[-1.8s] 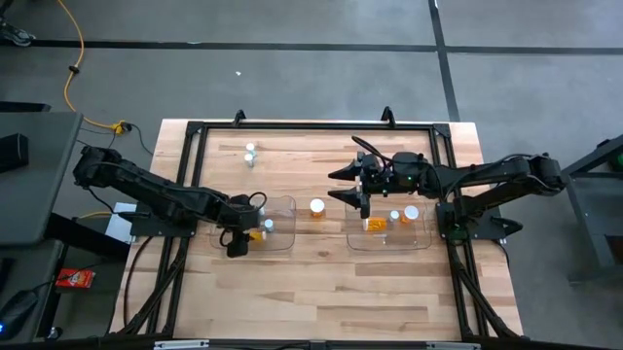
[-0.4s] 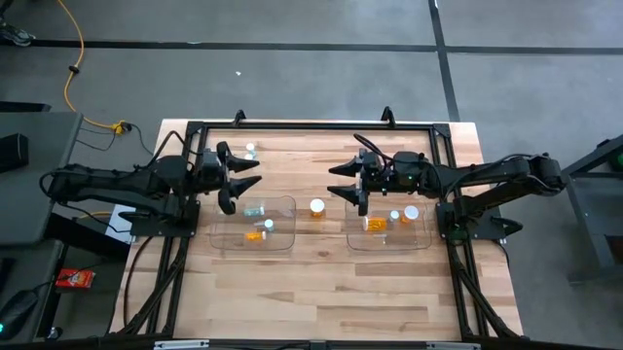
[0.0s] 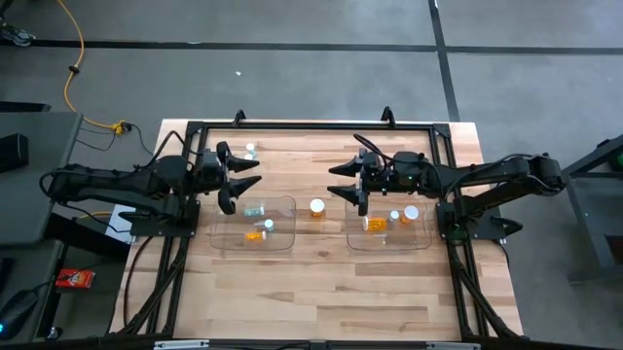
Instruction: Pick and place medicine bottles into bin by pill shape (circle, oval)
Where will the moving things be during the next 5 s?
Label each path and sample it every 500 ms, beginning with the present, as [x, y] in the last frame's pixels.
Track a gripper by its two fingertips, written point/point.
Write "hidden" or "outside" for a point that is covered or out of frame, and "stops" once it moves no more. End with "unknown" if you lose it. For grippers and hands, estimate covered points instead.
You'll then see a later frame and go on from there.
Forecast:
large orange pill bottle: [317, 208] [317, 208] [317, 208] [317, 208] [317, 208] [317, 208] [327, 193] [338, 177] [343, 172] [344, 184] [364, 207]
robot's left gripper: [260, 164]/[261, 177] [259, 162]/[261, 174] [259, 162]/[261, 175] [259, 162]/[261, 175] [259, 162]/[262, 175] [259, 162]/[262, 175] [259, 162]/[262, 175] [261, 163]/[263, 176] [278, 172]/[278, 186] stops
robot's right gripper: [328, 188]/[329, 172] [327, 187]/[329, 171] [315, 195]/[317, 177] [315, 212]/[315, 196] [316, 215]/[317, 199] [317, 215]/[317, 200] [316, 210]/[317, 199] [338, 178]/[341, 168] [348, 177]/[349, 165] [347, 178]/[349, 167] [376, 223]/[378, 212]

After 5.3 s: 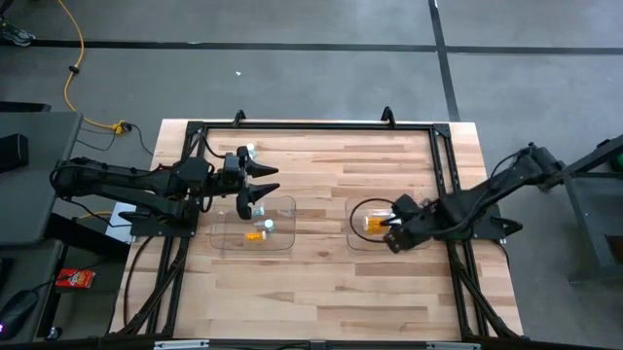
large orange pill bottle: [383, 223] hidden hidden hidden hidden [398, 227] stops
robot's left gripper: [279, 171]/[280, 184] [279, 171]/[280, 184] [279, 171]/[280, 184] [279, 171]/[280, 184] [279, 171]/[280, 185] [279, 172]/[280, 185] [279, 171]/[280, 184] [267, 152]/[273, 162] [244, 172]/[252, 178] [239, 169]/[248, 174] [241, 170]/[249, 174]
robot's right gripper: [391, 230]/[399, 222] [393, 227]/[405, 224] [393, 227]/[405, 225] [389, 228]/[407, 224] [361, 207]/[373, 195] [323, 184]/[328, 168] stops

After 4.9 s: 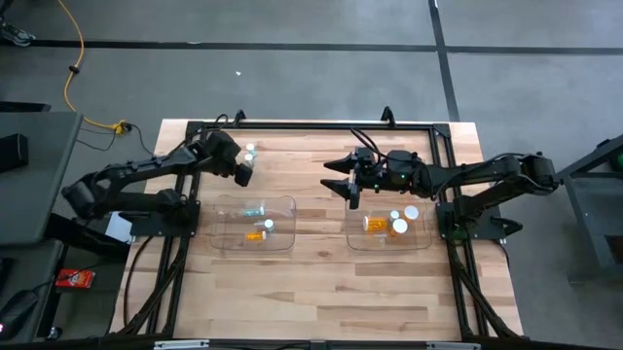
clear white-capped vial: [249, 160] [249, 160] [249, 160] [253, 160] [257, 160] [258, 158] stops
robot's left gripper: [241, 168]/[249, 173] [246, 167]/[252, 173] [248, 163]/[256, 169] [251, 164]/[259, 170] [259, 165]/[263, 169] [261, 165]/[263, 165] [263, 164]/[263, 164] [258, 164]/[262, 167] [256, 159]/[266, 168] [259, 158]/[270, 167] [262, 157]/[272, 165]

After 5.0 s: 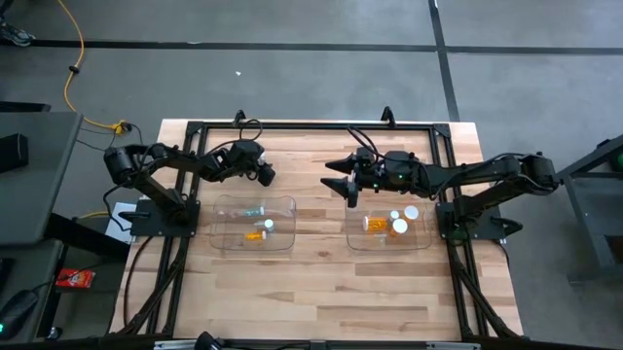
clear white-capped vial: [262, 158] [263, 158] [265, 158] [269, 155] [287, 176] [307, 184] [315, 185] [317, 185] [317, 185] [320, 184] [331, 182]
robot's left gripper: [262, 157]/[272, 165] [264, 158]/[270, 163] [265, 159]/[269, 162] [273, 155]/[276, 158] [294, 179]/[294, 184] [313, 187]/[313, 193] [321, 190]/[321, 196] stops
robot's right gripper: [321, 180]/[325, 166] [321, 179]/[326, 165] [321, 179]/[326, 165] [321, 179]/[326, 166] [322, 182]/[326, 169] [320, 189]/[323, 172] [316, 193]/[319, 175] [315, 194]/[318, 176] [315, 189]/[317, 179] stops

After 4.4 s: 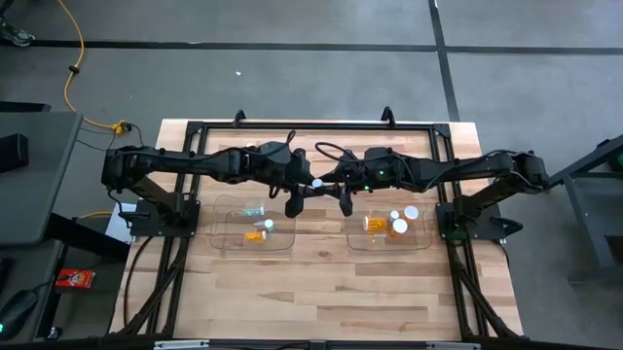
clear white-capped vial: [317, 185] [329, 182] [340, 180] [351, 189] [363, 216] [371, 226] hidden [376, 237] stops
robot's left gripper: [324, 188]/[323, 194] [324, 188]/[323, 195] [310, 176]/[310, 189] [282, 146]/[282, 159] [271, 155]/[271, 167] [272, 157]/[272, 169] [272, 157]/[272, 169] [272, 157]/[272, 169] [272, 157]/[271, 169] [272, 161]/[271, 175] [267, 141]/[271, 151]
robot's right gripper: [316, 188]/[317, 181] [316, 189]/[316, 183] [324, 186]/[325, 180] [351, 190]/[352, 185] [361, 218]/[362, 213] [372, 233]/[373, 228] [371, 240]/[373, 233] [368, 242]/[370, 230] [348, 192]/[351, 179] [343, 191]/[344, 176] [343, 191]/[344, 176]

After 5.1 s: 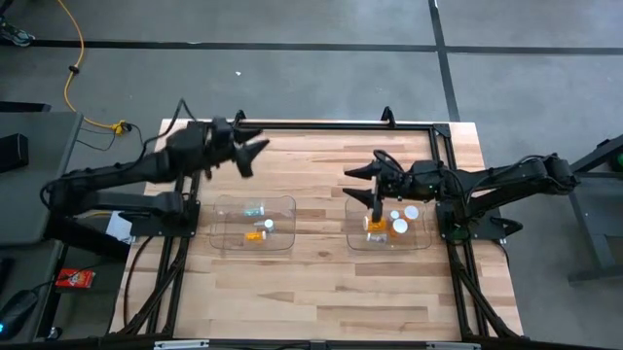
teal white-capped vial: hidden hidden hidden [251, 150] hidden hidden hidden [292, 181] [294, 186] [290, 190] [268, 206]
robot's left gripper: [264, 132]/[269, 142] [245, 125]/[258, 132] [245, 140]/[259, 146] [246, 148]/[257, 153] [247, 146]/[256, 150] [250, 146]/[255, 148] [258, 141]/[262, 144] [285, 145]/[287, 150] [290, 183]/[290, 189] [290, 183]/[291, 189] [259, 207]/[259, 213]

